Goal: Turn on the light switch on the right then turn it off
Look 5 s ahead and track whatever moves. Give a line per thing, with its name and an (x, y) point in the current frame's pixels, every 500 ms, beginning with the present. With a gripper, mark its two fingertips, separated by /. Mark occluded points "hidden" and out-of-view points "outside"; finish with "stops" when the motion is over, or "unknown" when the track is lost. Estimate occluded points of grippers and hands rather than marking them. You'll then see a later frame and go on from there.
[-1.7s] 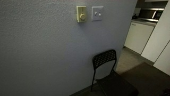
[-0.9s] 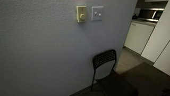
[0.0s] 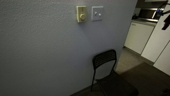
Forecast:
gripper: (164, 30)/outside (157, 27)/(169, 33) (152, 25)/(164, 32) (137, 22)/(147, 30) (133, 22)/(143, 30) (132, 26)/(142, 34) (125, 27)/(134, 35) (114, 26)/(122, 33) (107, 23)/(113, 31) (104, 17)/(109, 25) (102, 17)/(107, 25)

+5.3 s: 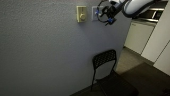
gripper: (101, 17)/(106, 25) (100, 17)/(105, 25) (100, 18)/(104, 25) (100, 15)/(105, 22) (100, 15)/(106, 22) (100, 15)/(106, 22) (101, 11)/(106, 19) (102, 6)/(107, 15) (100, 9)/(104, 17) stops

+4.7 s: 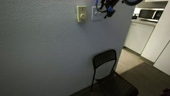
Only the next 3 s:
gripper: (100, 10)/(105, 18) (100, 10)/(105, 18) (101, 11)/(105, 19) (100, 15)/(105, 22) (100, 15)/(105, 22) (100, 15)/(104, 23) (102, 17)/(107, 25)

